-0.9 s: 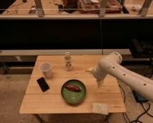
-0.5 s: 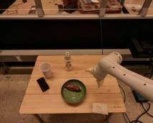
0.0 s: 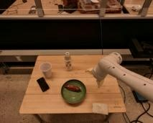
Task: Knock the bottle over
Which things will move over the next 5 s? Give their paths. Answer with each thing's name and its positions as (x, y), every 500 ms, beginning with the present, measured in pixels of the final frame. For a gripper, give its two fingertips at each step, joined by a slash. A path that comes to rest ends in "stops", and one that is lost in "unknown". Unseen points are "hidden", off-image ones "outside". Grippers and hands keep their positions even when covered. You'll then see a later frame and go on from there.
robot's right gripper: (98, 85)/(87, 72) (98, 85)/(87, 72) (97, 80)/(86, 67) (94, 68)/(84, 57) (85, 61)/(78, 55) (79, 56)/(75, 53) (74, 56)/(72, 54) (73, 56)/(70, 54) (72, 57)/(69, 54) (73, 57)/(68, 53) (79, 56)/(75, 51)

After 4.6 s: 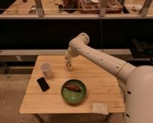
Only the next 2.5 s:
robot's right gripper: (74, 58)/(68, 52) (79, 55)/(76, 52) (75, 49)/(74, 49) (74, 48)/(73, 47) (70, 49)/(70, 49) (69, 51)/(68, 51)

